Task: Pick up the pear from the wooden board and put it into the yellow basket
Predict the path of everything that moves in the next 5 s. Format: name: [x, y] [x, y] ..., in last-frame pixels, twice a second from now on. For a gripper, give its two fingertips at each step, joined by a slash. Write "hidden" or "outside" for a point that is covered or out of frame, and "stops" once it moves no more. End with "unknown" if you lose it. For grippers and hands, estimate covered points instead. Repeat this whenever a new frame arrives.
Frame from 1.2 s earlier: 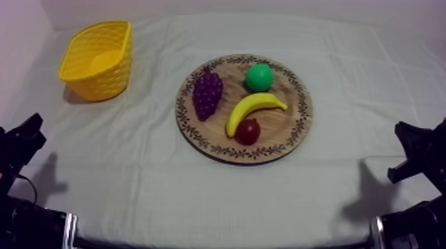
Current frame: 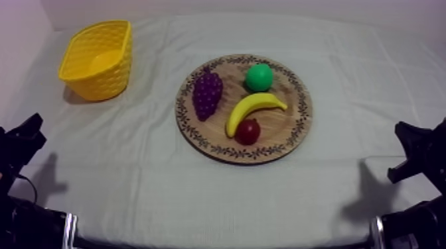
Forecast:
robot's left gripper: [40, 120]/[40, 120] [41, 120]/[41, 120] [36, 113]/[36, 113] [14, 46]/[14, 46] outside outside outside outside/[255, 6] [225, 36]/[275, 43] [240, 58]/[283, 66] [239, 76]/[275, 84]

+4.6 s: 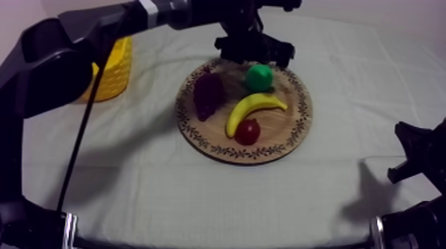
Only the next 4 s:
green pear: [259, 78] [259, 79] [242, 67] [146, 6] [127, 30] [110, 51] stops
robot's left gripper: [240, 61]/[282, 70] [240, 78]/[272, 86] [230, 66]/[255, 71] [135, 11]/[163, 8] [59, 41]/[95, 30] [40, 48]/[71, 39] [32, 71]/[34, 70] [50, 127]/[50, 127] [41, 120]/[41, 120]

